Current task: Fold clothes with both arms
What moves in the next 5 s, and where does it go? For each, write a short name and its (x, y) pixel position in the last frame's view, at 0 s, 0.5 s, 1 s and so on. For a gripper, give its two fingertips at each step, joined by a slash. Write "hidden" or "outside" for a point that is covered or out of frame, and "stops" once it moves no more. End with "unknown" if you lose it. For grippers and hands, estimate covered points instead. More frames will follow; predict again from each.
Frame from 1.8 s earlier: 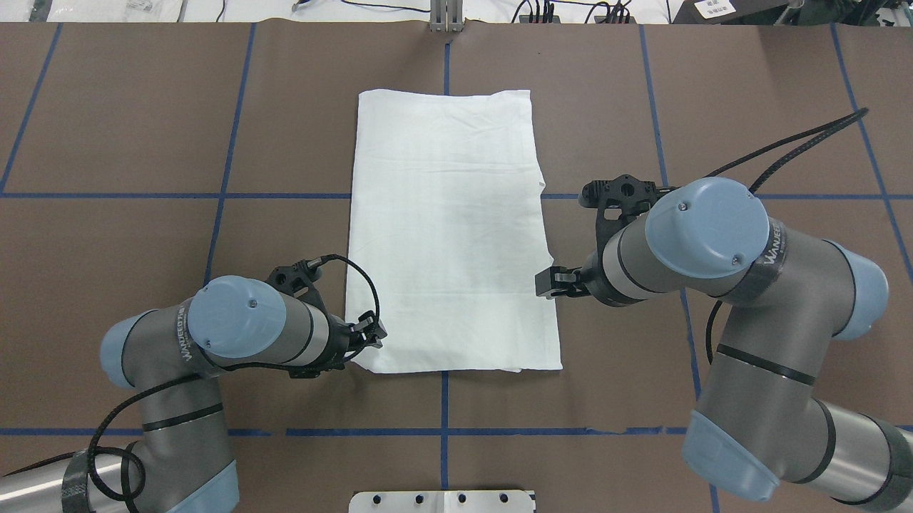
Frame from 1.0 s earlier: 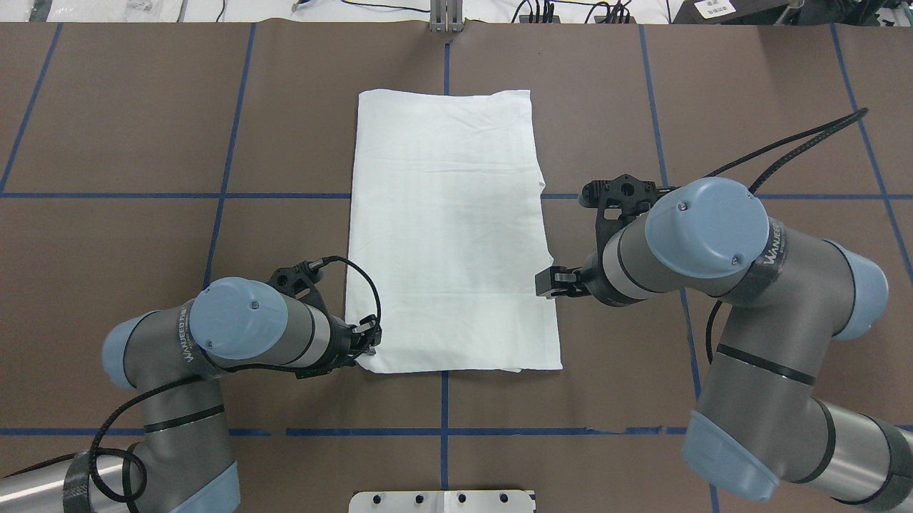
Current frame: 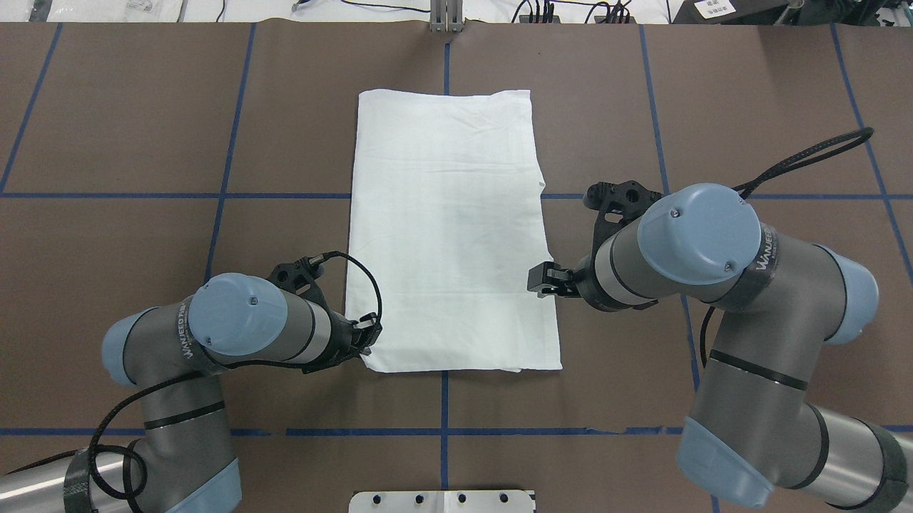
robot's right gripper: (543, 292)/(603, 301) (522, 308)/(576, 335) (517, 312)/(566, 346) (504, 322)/(552, 354) (508, 345)/(555, 375) (511, 353)/(558, 382) (506, 351)/(552, 379) (508, 350)/(548, 375) (521, 358)/(531, 364) (523, 359)/(525, 360) (522, 356)/(524, 357)

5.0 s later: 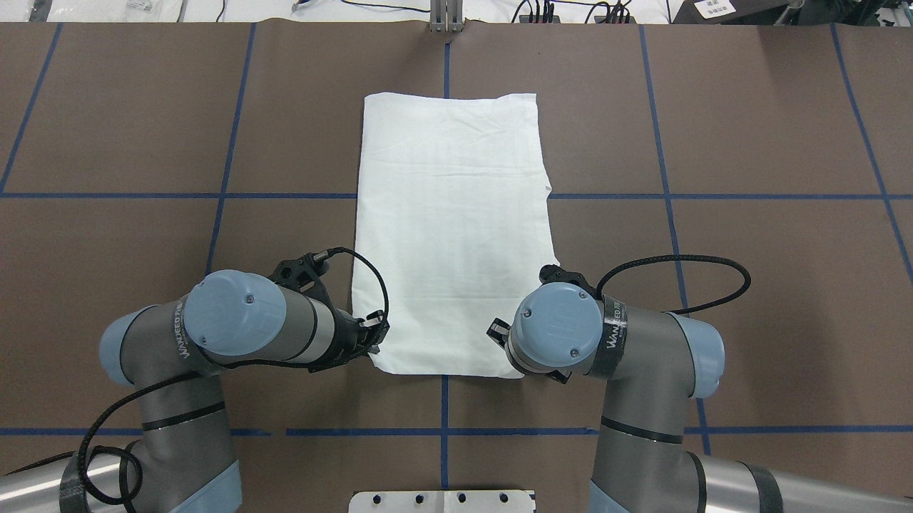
white cloth garment: (455, 239) (458, 264) (458, 329) (454, 319) (456, 297) (458, 274) (458, 259) (456, 256) stops
robot's left gripper: (371, 348)/(374, 347) (381, 366)/(384, 364) (375, 443)/(379, 441) (371, 439)/(374, 437) (363, 317)/(366, 314) (370, 254)/(373, 251) (369, 219)/(372, 217) (374, 206)/(377, 204) (373, 202)/(375, 200) (361, 206)/(387, 179) (328, 188)/(366, 149)
robot's right gripper: (522, 356)/(524, 357) (530, 379)/(531, 380) (534, 444)/(536, 445) (537, 408)/(539, 409) (541, 321)/(543, 323) (533, 250)/(535, 252) (522, 213)/(523, 215) (517, 202)/(518, 203) (519, 201)/(520, 202) (504, 185)/(534, 209) (486, 187)/(531, 220)

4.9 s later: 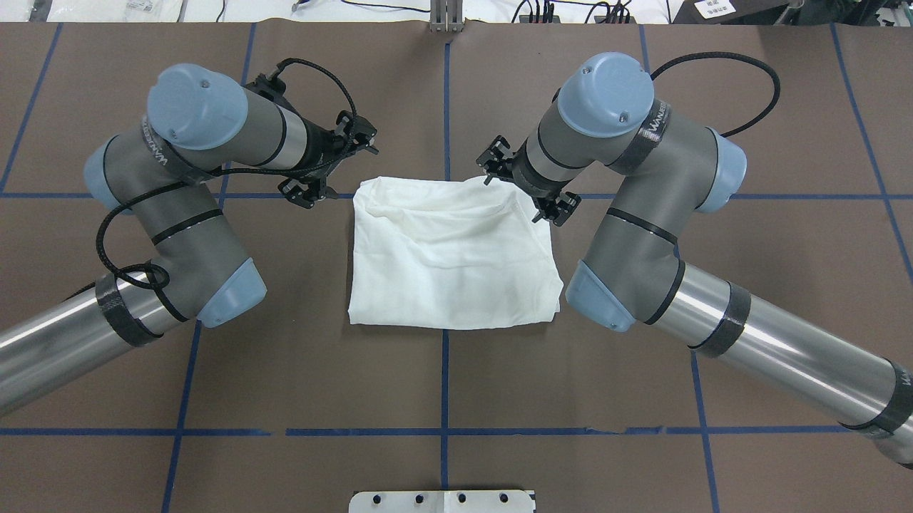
robot's left gripper: (336, 192)/(372, 152) (269, 179)/(314, 151) (205, 165)/(255, 146) (195, 158)/(245, 139) (195, 157)/(245, 137) (191, 152)/(241, 131) (116, 108)/(171, 99) outside/(4, 85) outside outside outside
robot's right gripper: (490, 182)/(534, 216) (465, 219)/(516, 240) (427, 236)/(480, 238) (420, 226)/(470, 224) (430, 186)/(478, 182) (434, 137)/(484, 134) (575, 57)/(630, 49) (784, 52)/(842, 36) (903, 112)/outside outside outside

